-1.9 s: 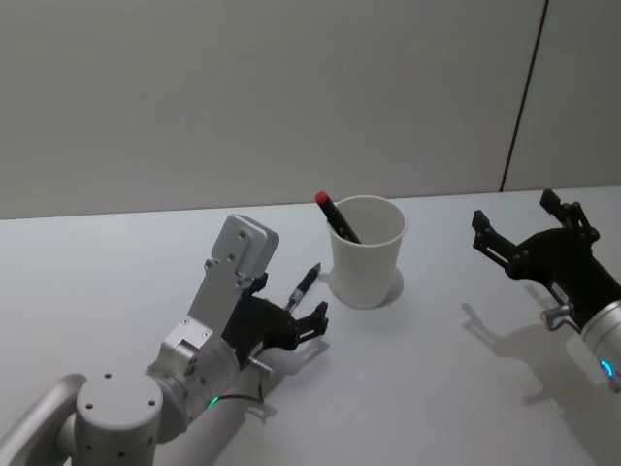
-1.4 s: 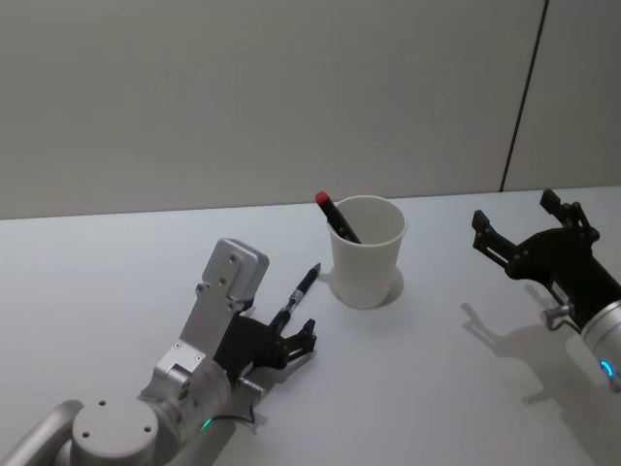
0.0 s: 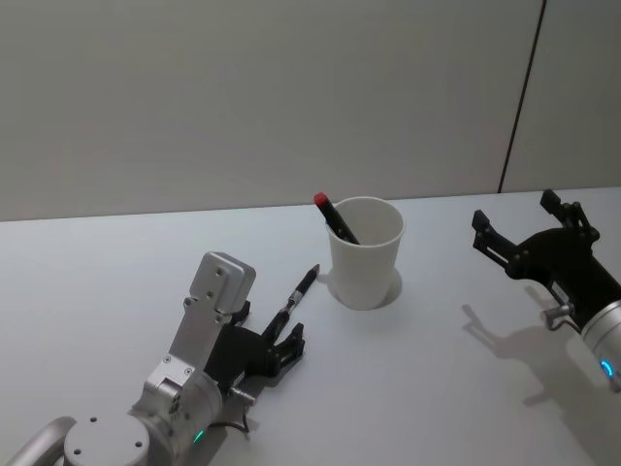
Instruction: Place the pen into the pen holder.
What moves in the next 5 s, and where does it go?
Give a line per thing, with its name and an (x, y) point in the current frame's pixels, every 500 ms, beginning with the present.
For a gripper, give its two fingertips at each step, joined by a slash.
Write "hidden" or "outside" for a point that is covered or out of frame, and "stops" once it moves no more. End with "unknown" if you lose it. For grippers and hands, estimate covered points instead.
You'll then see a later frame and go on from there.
black ballpoint pen: (293, 301) (293, 301) (293, 301) (293, 301) (293, 301) (293, 301) (291, 301) (290, 300) (289, 300) (290, 286) (271, 261)
robot's left gripper: (246, 312)/(295, 335) (248, 314)/(292, 335) (250, 315)/(289, 334) (253, 317)/(286, 332) (255, 318)/(283, 331) (258, 320)/(280, 330) (260, 322)/(277, 329) (262, 323)/(274, 329) (262, 323)/(273, 329) (263, 308)/(274, 314) (262, 284)/(273, 289)

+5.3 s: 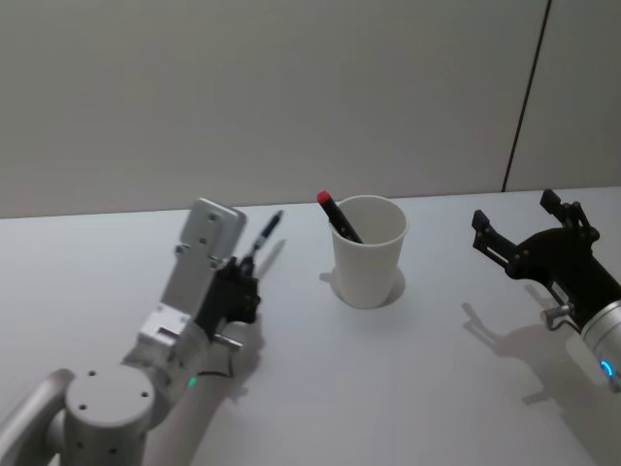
black ballpoint pen: (257, 245) (201, 197) (240, 141) (278, 85) (306, 61) (326, 57) (339, 57) (339, 61) stops
robot's left gripper: (238, 269)/(250, 274) (178, 225)/(192, 229) (184, 163)/(198, 168) (239, 111)/(253, 116) (298, 83)/(312, 90) (308, 82)/(322, 89) (309, 93)/(322, 99) (309, 97)/(322, 104) stops
robot's right gripper: (478, 215)/(543, 195) (478, 215)/(543, 195) (477, 215)/(542, 194) (446, 202)/(507, 182) (412, 181)/(465, 164) (421, 181)/(468, 173) (449, 151)/(488, 160) (454, 131)/(488, 147) (439, 137)/(470, 157) (423, 121)/(441, 154) (400, 64)/(401, 114)

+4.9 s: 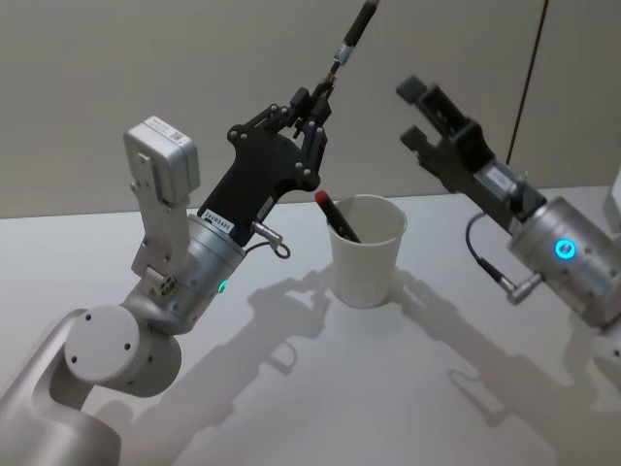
robot's right gripper: (404, 76)/(408, 123) (386, 16)/(384, 72) (375, 3)/(385, 56) (351, 4)/(372, 50) (333, 9)/(362, 50) (323, 14)/(356, 52) (323, 18)/(357, 55) (324, 18)/(359, 54) (328, 23)/(353, 49) (339, 34)/(347, 42) (341, 36)/(347, 41)

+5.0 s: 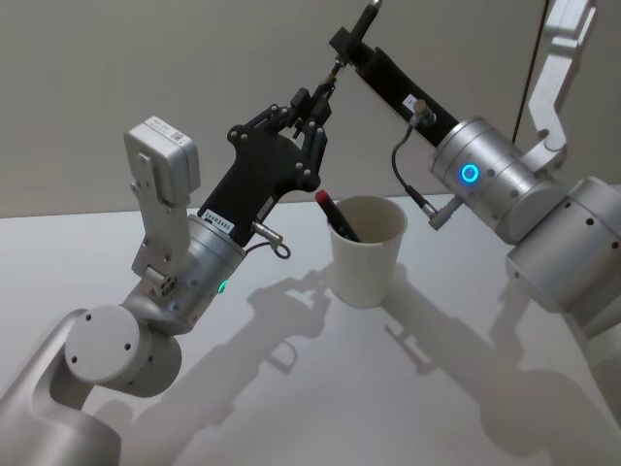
black ballpoint pen: (339, 66) (339, 66) (342, 62) (361, 43) (379, 23) (387, 28) (356, 106) (342, 128) (344, 142) (346, 198) (347, 224)
robot's left gripper: (309, 99)/(322, 105) (309, 98)/(323, 105) (296, 88)/(341, 110) (284, 84)/(351, 117) (278, 82)/(346, 115) (231, 56)/(303, 89) (201, 36)/(276, 71) (192, 29)/(267, 64) stops
robot's right gripper: (341, 36)/(347, 41) (342, 36)/(347, 41) (342, 35)/(347, 41) outside outside outside (340, 96)/(349, 95) (330, 104)/(339, 102) (332, 102)/(341, 99) (342, 118)/(351, 115) (333, 127)/(365, 114)

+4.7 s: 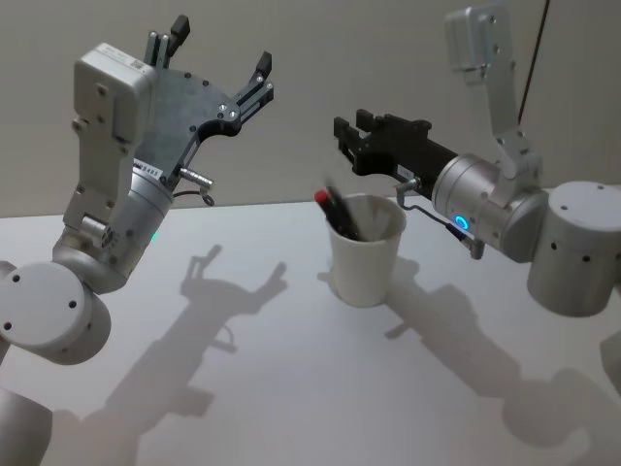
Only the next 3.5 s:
black ballpoint pen: (346, 220) (347, 226) (347, 232) (347, 238) stops
robot's left gripper: (188, 27)/(264, 62) (188, 27)/(264, 62) (188, 27)/(264, 62) (204, 53)/(277, 87) (254, 155)/(317, 187) (257, 163)/(320, 195) stops
robot's right gripper: (339, 122)/(356, 116) (327, 130)/(372, 113) (348, 116)/(410, 93) (422, 95)/(491, 74) (432, 117)/(499, 97) (453, 161)/(519, 141) (474, 206)/(539, 186) (478, 216)/(543, 195)

